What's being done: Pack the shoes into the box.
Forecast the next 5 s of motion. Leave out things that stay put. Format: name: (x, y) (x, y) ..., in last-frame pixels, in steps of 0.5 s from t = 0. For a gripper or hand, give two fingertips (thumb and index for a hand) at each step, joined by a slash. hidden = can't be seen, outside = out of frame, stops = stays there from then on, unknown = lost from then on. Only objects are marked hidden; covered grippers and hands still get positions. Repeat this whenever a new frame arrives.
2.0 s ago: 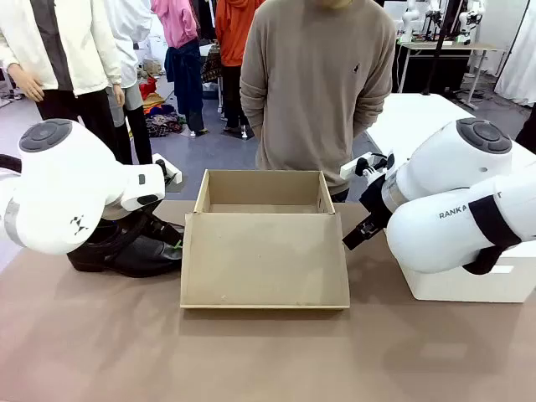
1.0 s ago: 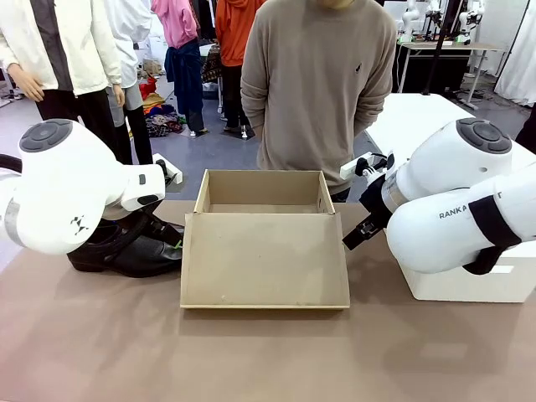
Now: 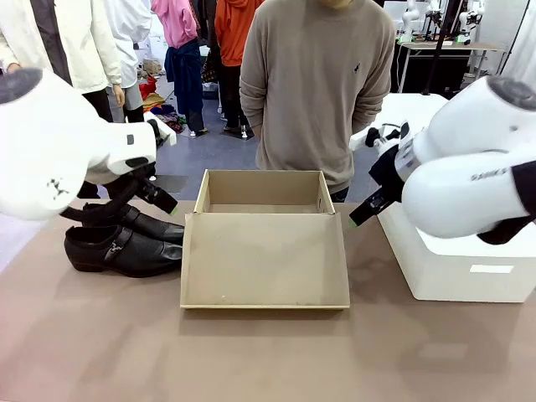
white tissue paper: (456, 209) (456, 209) (456, 209) (456, 209) (456, 205) (452, 181) (449, 157) (420, 92) (341, 99) (286, 103) (261, 138)
hand on the left: outside outside outside (254, 181)/(248, 192) (254, 177)/(249, 188) (284, 155)/(282, 170) (314, 134)/(316, 151) (339, 94)/(354, 131) (281, 69)/(284, 88) (239, 32)/(245, 45) (217, 61)/(227, 77)
hand on the right: outside outside outside (373, 183)/(380, 191) (419, 145)/(436, 151) (427, 111)/(442, 114) (435, 78)/(448, 77) (411, 14)/(422, 12) (383, 48)/(382, 60) (350, 62)/(349, 83) (325, 90)/(332, 118)
robot's left gripper: (173, 214)/(145, 196) (171, 188)/(150, 166) (135, 181)/(123, 158) (130, 182)/(118, 159) (131, 184)/(119, 161) (123, 192)/(112, 169) (123, 192)/(112, 169) (123, 192)/(112, 169) (115, 187)/(105, 163) (82, 181)/(82, 153) (62, 183)/(72, 156)
robot's right gripper: (379, 207)/(352, 226) (384, 181)/(366, 202) (409, 168)/(399, 189) (412, 168)/(402, 187) (413, 168)/(403, 188) (417, 171)/(406, 190) stops

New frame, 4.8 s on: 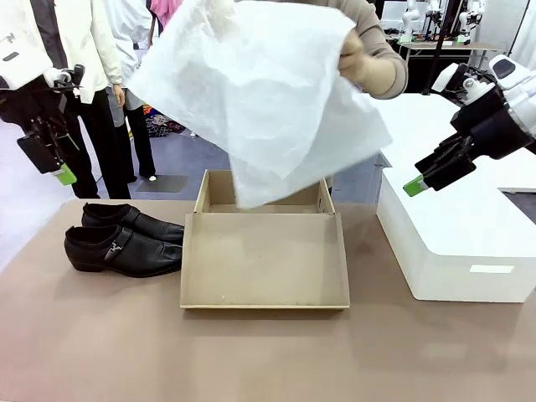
white tissue paper: (261, 97) (261, 199) (262, 210) (264, 219) (272, 218) (275, 221) (272, 227) (272, 229) (271, 231) (264, 237) (262, 239)
hand on the left: (216, 7)/(224, 18) (219, 142)/(230, 164) (226, 167)/(231, 187) (232, 182)/(232, 201) (229, 161)/(229, 178) (237, 144)/(233, 156) (238, 159)/(233, 170) (221, 193)/(211, 206) (200, 213)/(190, 226) (220, 224)/(206, 243) (234, 221)/(217, 240)
hand on the right: (341, 50)/(338, 66) (302, 151)/(323, 196) (300, 159)/(309, 184) (300, 167)/(299, 178) (304, 178)/(306, 192) (298, 165)/(303, 177) (298, 167)/(300, 179) (300, 193)/(308, 201) (302, 207)/(312, 218) (303, 215)/(304, 230) (296, 218)/(299, 233)
robot's left gripper: (69, 181)/(75, 153) (56, 184)/(74, 158) (55, 183)/(72, 157) (56, 180)/(72, 155) (69, 169)/(83, 147) (88, 170)/(101, 149) (92, 185)/(104, 165) (93, 185)/(104, 165) (94, 187)/(105, 167) (102, 188)/(112, 170) (108, 196)/(118, 178)

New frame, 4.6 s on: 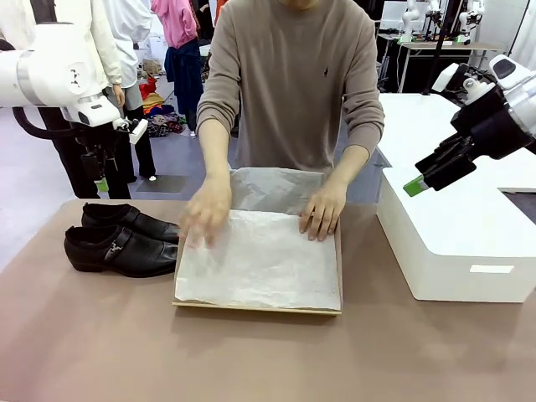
hand on the left: (226, 226)/(211, 246) (236, 219)/(219, 238) (246, 213)/(227, 231) (251, 203)/(232, 219) (248, 188)/(234, 201) (246, 174)/(236, 183) outside outside outside outside outside
hand on the right: (302, 216)/(301, 232) (295, 218)/(299, 233) (288, 220)/(296, 235) (293, 218)/(303, 231) (317, 209)/(325, 219) (340, 201)/(347, 208) outside outside outside outside outside
robot's left gripper: (104, 190)/(114, 172) (110, 197)/(119, 179) (113, 202)/(122, 185) (114, 205)/(122, 188) (114, 209)/(123, 193) (112, 202)/(120, 186) (113, 202)/(122, 186) (111, 211)/(122, 196) (109, 219)/(119, 204) (109, 224)/(120, 211) (115, 223)/(120, 216)

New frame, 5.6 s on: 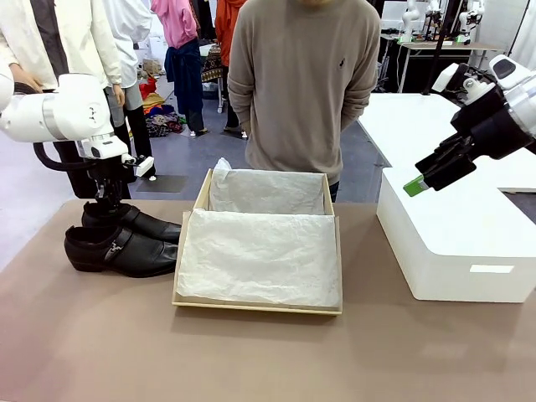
black leather shoe: (134, 225) (124, 214) (99, 172) (115, 153) (137, 150) (161, 151) (166, 152) (184, 153) (214, 161) (243, 168) (260, 173)
robot's left gripper: (117, 220)/(117, 219) (108, 208)/(108, 207) (80, 165)/(81, 164) (90, 143)/(91, 143) (132, 144)/(132, 143) (144, 147)/(145, 146) (144, 147)/(144, 146) (158, 147)/(158, 146) (195, 153)/(195, 152) (223, 161)/(223, 160) (237, 166)/(237, 165)

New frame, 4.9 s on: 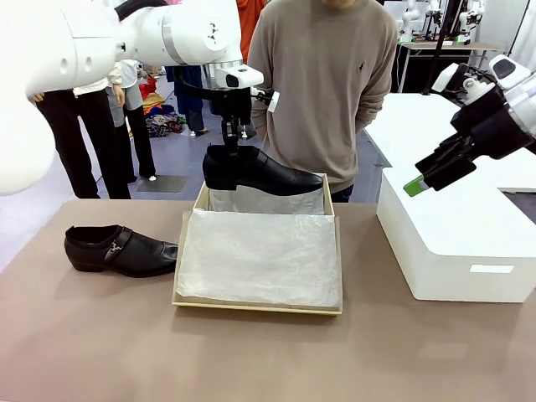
black leather shoe: (259, 172) (263, 178) (264, 186) (264, 192) (263, 198) (260, 205) stops
hand on the left: outside outside outside outside outside outside outside outside (243, 155)/(237, 163) (244, 162)/(240, 167) (239, 188)/(235, 195)
hand on the right: outside outside outside outside outside outside outside outside (345, 181)/(345, 190) (302, 157)/(310, 165) (262, 196)/(272, 203)
robot's left gripper: (235, 165)/(235, 165) (240, 171)/(240, 170) (241, 178)/(241, 177) (242, 186)/(242, 185) (242, 189)/(242, 188) (241, 190)/(241, 184) (227, 171)/(228, 158) (184, 143)/(191, 130) (153, 143)/(161, 131) (162, 141)/(170, 128) (161, 141)/(169, 128)

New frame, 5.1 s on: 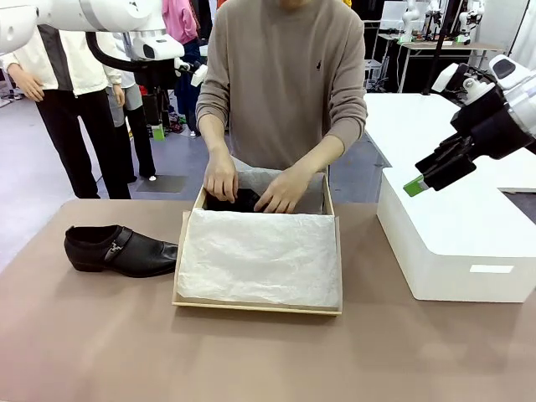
black leather shoe: (259, 209) (262, 205) (270, 200) (270, 200) stops
hand on the left: (237, 194)/(233, 202) (240, 187)/(236, 197) (246, 168)/(237, 183) (239, 157)/(232, 172) (231, 147)/(228, 161) (233, 153)/(227, 167) (240, 170)/(228, 185) (248, 190)/(234, 203) (253, 206)/(241, 215) (253, 198)/(241, 209) (254, 175)/(244, 189)
hand on the right: (255, 208)/(265, 214) (268, 203)/(268, 214) (277, 200)/(282, 204) (294, 181)/(296, 187) (311, 162)/(309, 170) (306, 165)/(305, 176) (287, 183)/(287, 198) (282, 186)/(286, 206) (290, 185)/(298, 206) (288, 197)/(296, 210) (293, 186)/(298, 196)
robot's left gripper: (159, 138)/(167, 125) (128, 125)/(139, 108) (103, 144)/(120, 124) (108, 155)/(125, 134) (107, 153)/(124, 132) (107, 154)/(124, 133) (82, 171)/(100, 146) (71, 208)/(89, 183) (75, 212)/(93, 187) (76, 212)/(93, 187) (89, 220)/(104, 197)

